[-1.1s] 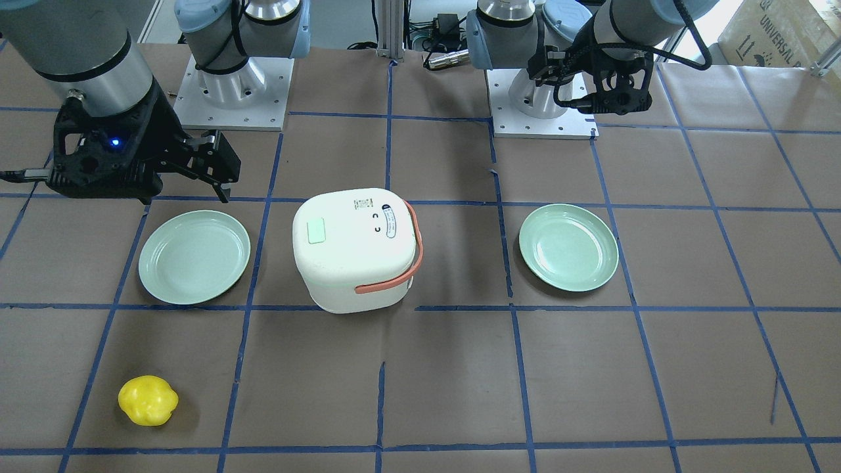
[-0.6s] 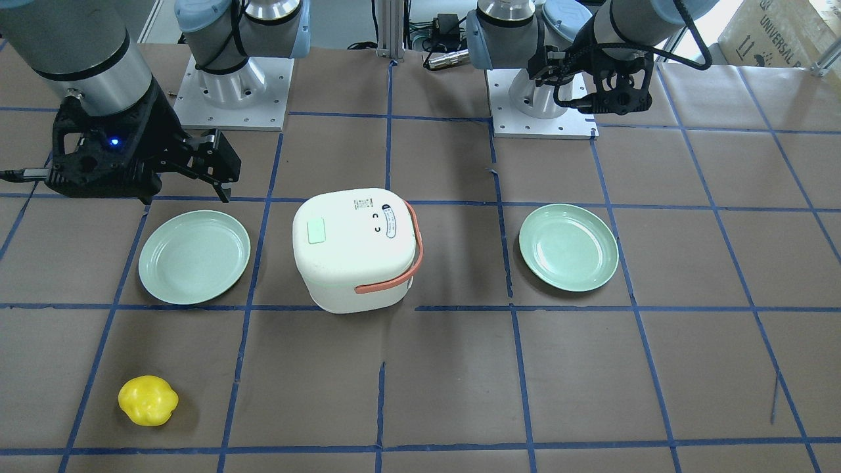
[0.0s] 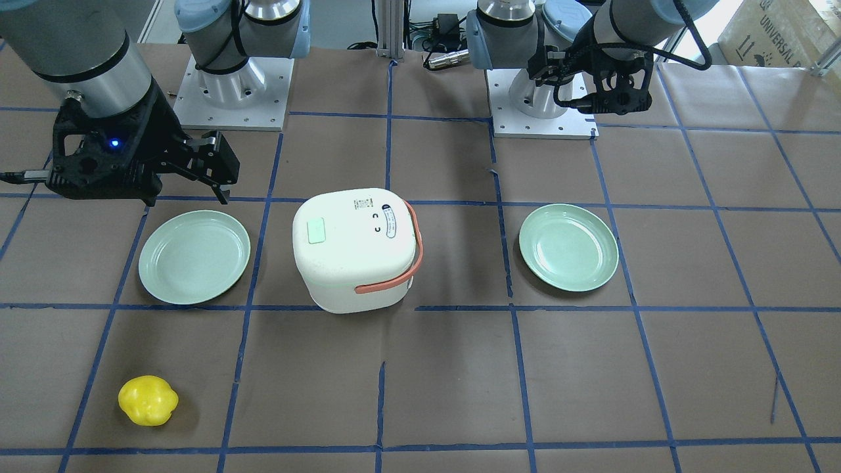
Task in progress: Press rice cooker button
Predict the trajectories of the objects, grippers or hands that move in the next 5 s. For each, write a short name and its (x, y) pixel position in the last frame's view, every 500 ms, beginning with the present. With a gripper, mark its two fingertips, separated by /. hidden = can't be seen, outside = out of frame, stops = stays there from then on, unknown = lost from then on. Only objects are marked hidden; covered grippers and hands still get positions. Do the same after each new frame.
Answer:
robot's right gripper: (226, 199)/(160, 202) (230, 202)/(225, 203) (270, 199)/(270, 199) (292, 198)/(292, 198) (301, 199)/(301, 199) (308, 202)/(308, 202) (312, 208)/(312, 208) (314, 212)/(314, 212) (316, 215)/(316, 215) stops

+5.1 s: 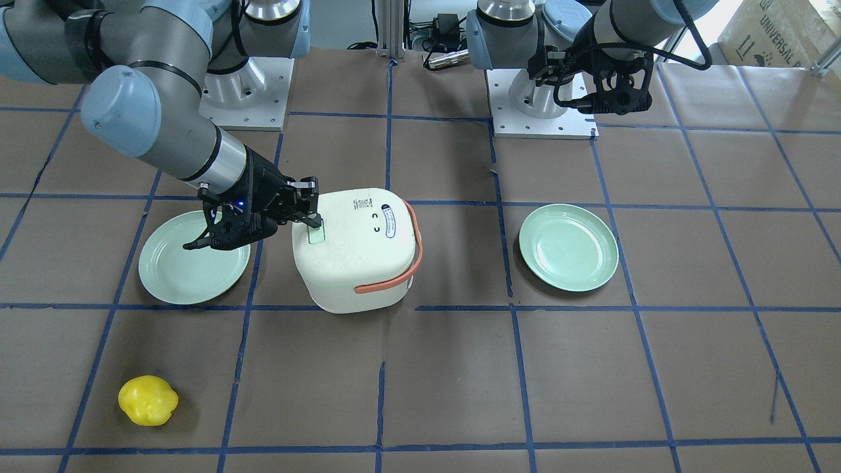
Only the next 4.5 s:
robot's right gripper: (317, 221)/(317, 221) (316, 221)/(316, 221) (307, 215)/(289, 222) (282, 211)/(226, 225) (254, 203)/(185, 216) (240, 214)/(168, 225) (226, 223)/(157, 224) (232, 219)/(162, 217) (233, 214)/(163, 213) (230, 209)/(159, 209)

